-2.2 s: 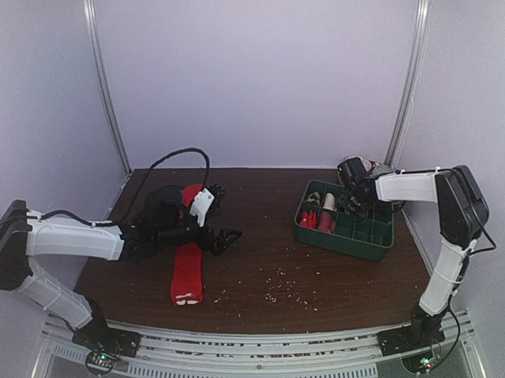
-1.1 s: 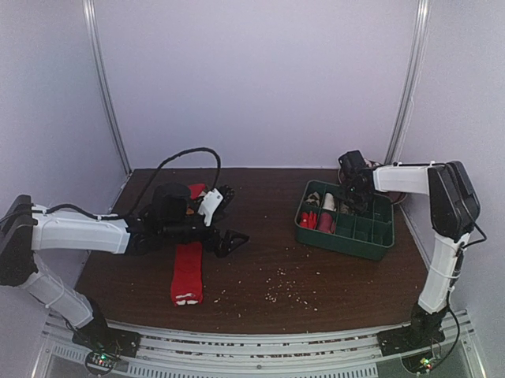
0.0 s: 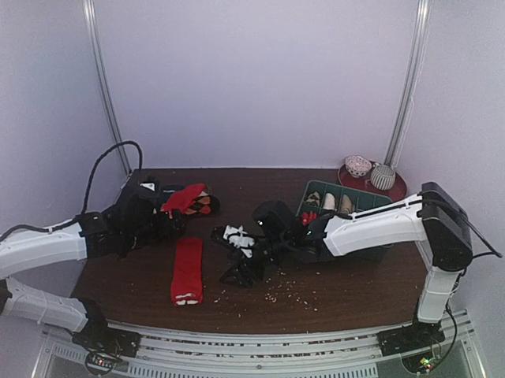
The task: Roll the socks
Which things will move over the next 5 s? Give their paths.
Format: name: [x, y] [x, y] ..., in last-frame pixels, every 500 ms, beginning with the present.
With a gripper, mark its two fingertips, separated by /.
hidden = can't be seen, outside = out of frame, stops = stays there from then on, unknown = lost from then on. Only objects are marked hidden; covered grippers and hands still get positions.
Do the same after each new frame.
red sock: [187, 272] [187, 272] [193, 267] [208, 254] [239, 271] [245, 276] stops
left gripper: [186, 225]/[184, 229] [167, 242]/[166, 247] [168, 250]/[166, 255] [172, 258]/[170, 263] [220, 286]/[217, 291] [234, 302]/[230, 306] [237, 302]/[235, 309] [242, 299]/[240, 304] [245, 297]/[244, 299] stops
right gripper: [219, 280]/[225, 283] [195, 303]/[202, 307] [193, 296]/[199, 299] [206, 277]/[209, 279] [238, 293]/[241, 296] [244, 299]/[247, 302] [244, 299]/[247, 302] [246, 299]/[249, 302] [255, 296]/[259, 299] [254, 296]/[259, 301] [247, 297]/[252, 303]

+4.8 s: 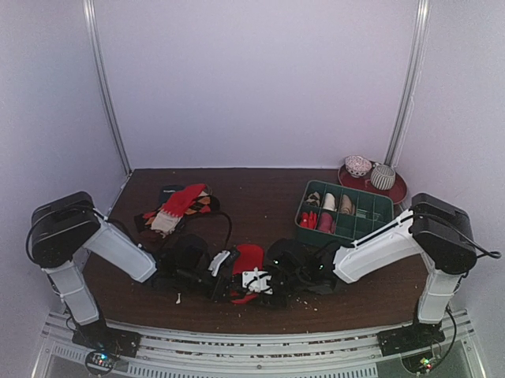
red sock: [247, 274] [248, 272] [256, 276] [259, 280] [260, 282] [264, 281] [261, 278] [260, 278] [260, 280] [259, 281] [261, 285]
left gripper: [245, 295]/[242, 298] [243, 294]/[241, 297] [230, 296]/[227, 302] [240, 304]/[237, 310] [256, 312]/[252, 316] [262, 305]/[259, 309] [259, 299]/[257, 301] [259, 297]/[256, 299] [258, 299]/[256, 302] [258, 299]/[256, 302] [260, 293]/[257, 296]
right gripper: [248, 298]/[252, 304] [246, 295]/[250, 299] [254, 294]/[258, 297] [258, 297]/[261, 300] [260, 299]/[263, 302] [262, 299]/[266, 302] [274, 286]/[277, 293] [269, 298]/[274, 302] [264, 304]/[271, 307] [264, 301]/[270, 305] [260, 302]/[263, 306]

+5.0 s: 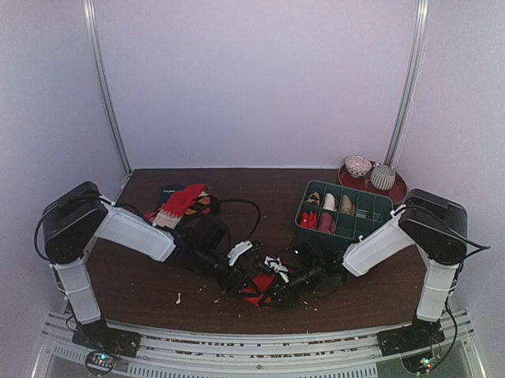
red sock: [261, 285] [263, 287] [263, 287] [265, 287] [274, 284] [275, 282] [274, 282] [273, 282] [272, 282] stops
left gripper: [261, 293]/[258, 296] [242, 298]/[239, 302] [253, 300]/[255, 308] [256, 296]/[259, 307] [270, 298]/[269, 302] [273, 298]/[270, 300] [272, 298]/[269, 300] [270, 298]/[268, 300] [263, 292]/[260, 296] [257, 288]/[254, 300] [261, 294]/[260, 311]
right gripper: [260, 302]/[263, 306] [264, 303]/[267, 306] [264, 303]/[267, 306] [266, 304]/[269, 306] [277, 300]/[280, 303] [288, 290]/[294, 293] [284, 291]/[289, 295] [277, 294]/[282, 298] [271, 297]/[275, 300] stops

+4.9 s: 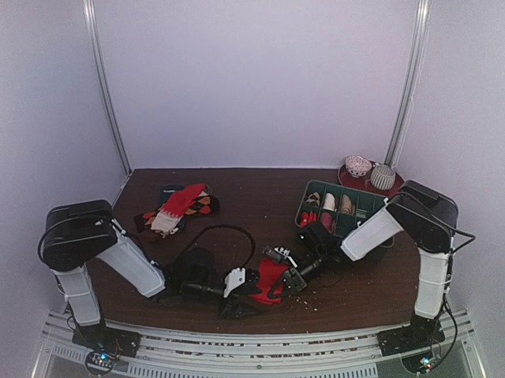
left gripper: [262, 292]/[260, 313] [259, 302]/[259, 306] [265, 297]/[264, 301] [266, 293]/[264, 296] [266, 291]/[264, 294] [268, 291]/[266, 294] [262, 284]/[259, 287] [252, 280]/[249, 284] [253, 292]/[252, 300] [258, 293]/[257, 300] [262, 293]/[261, 297]
right gripper: [268, 295]/[271, 298] [269, 295]/[272, 298] [271, 295]/[274, 298] [277, 287]/[280, 291] [277, 288]/[281, 292] [272, 297]/[277, 300] [271, 293]/[275, 297] [267, 292]/[270, 296] [265, 291]/[268, 294] [267, 291]/[271, 294] [274, 293]/[278, 297]

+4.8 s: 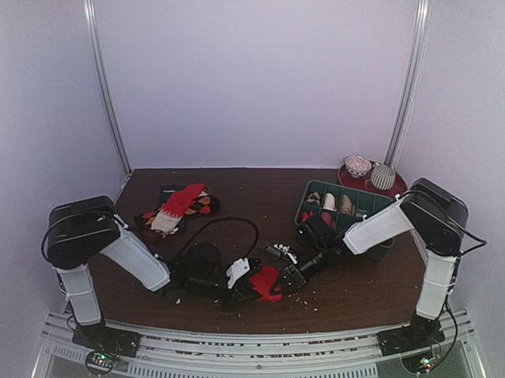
red sock: [266, 283] [268, 282] [270, 282] [269, 282] [263, 283] [255, 286] stops
left gripper: [261, 294]/[260, 298] [264, 292]/[262, 296] [266, 291]/[264, 295] [266, 291]/[263, 295] [259, 292]/[257, 295] [245, 292]/[243, 296] [251, 295]/[251, 300] [254, 291]/[253, 295] stops
right gripper: [270, 291]/[273, 295] [278, 295]/[285, 299] [281, 297]/[290, 303] [267, 297]/[274, 303] [268, 291]/[272, 295] [257, 295]/[261, 298] [258, 293]/[262, 295] [268, 286]/[273, 290] [272, 284]/[277, 289] [266, 290]/[272, 295] [261, 295]/[266, 298]

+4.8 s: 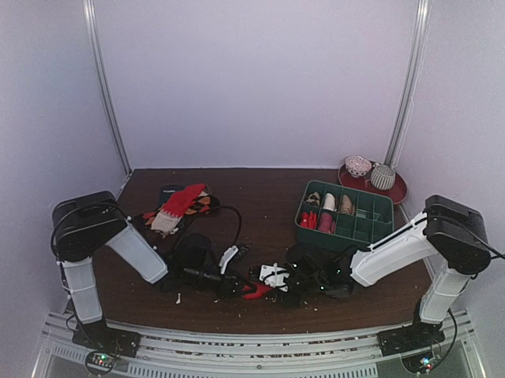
left gripper: [256, 288]/[254, 291] [249, 287]/[251, 295] [242, 285]/[247, 298] [244, 289]/[246, 297] [249, 292]/[246, 295] [252, 290]/[250, 293] [255, 288]/[253, 291] [259, 287]/[258, 291] stops
right gripper: [263, 295]/[268, 298] [258, 295]/[263, 298] [254, 295]/[258, 298] [256, 296]/[260, 299] [259, 287]/[264, 290] [263, 246]/[267, 249] [262, 242]/[266, 245] [260, 285]/[267, 287] [261, 287]/[265, 289] stops

